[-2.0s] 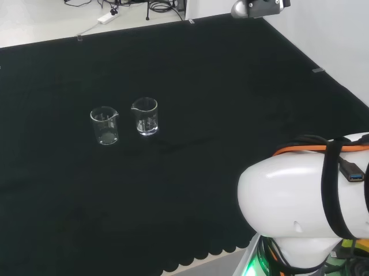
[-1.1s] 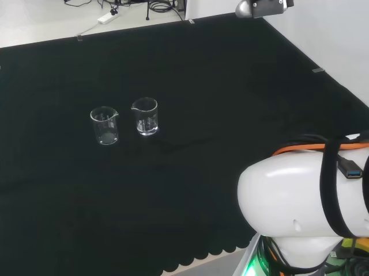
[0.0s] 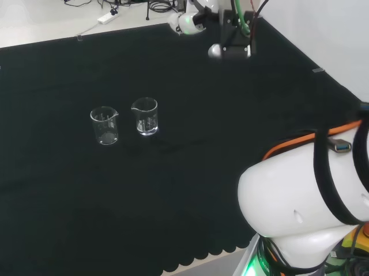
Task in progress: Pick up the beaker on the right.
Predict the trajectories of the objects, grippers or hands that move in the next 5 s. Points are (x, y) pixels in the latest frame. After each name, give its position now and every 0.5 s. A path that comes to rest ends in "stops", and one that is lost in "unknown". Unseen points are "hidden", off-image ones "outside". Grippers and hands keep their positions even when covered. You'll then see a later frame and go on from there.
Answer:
robot's hand: (182, 5) (180, 28) (184, 46) (187, 25) (175, 61) (162, 80) (156, 91) (152, 96) (152, 97) (147, 98) (144, 103)

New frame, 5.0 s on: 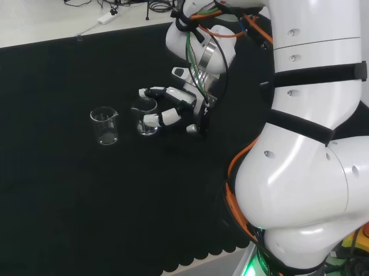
robot's hand: (144, 103) (142, 103) (138, 104) (137, 106) (138, 104) (141, 103) (142, 102) (133, 103) (134, 103) (137, 104) (131, 106)

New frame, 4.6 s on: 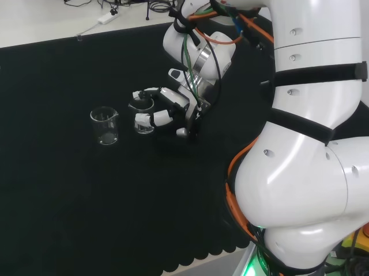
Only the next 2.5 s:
glass beaker with clear liquid: (143, 114) (141, 115) (139, 115) (140, 111) (142, 105) (145, 99)
robot's hand: (137, 104) (129, 107) (134, 106) (130, 100) (135, 93) (140, 91)

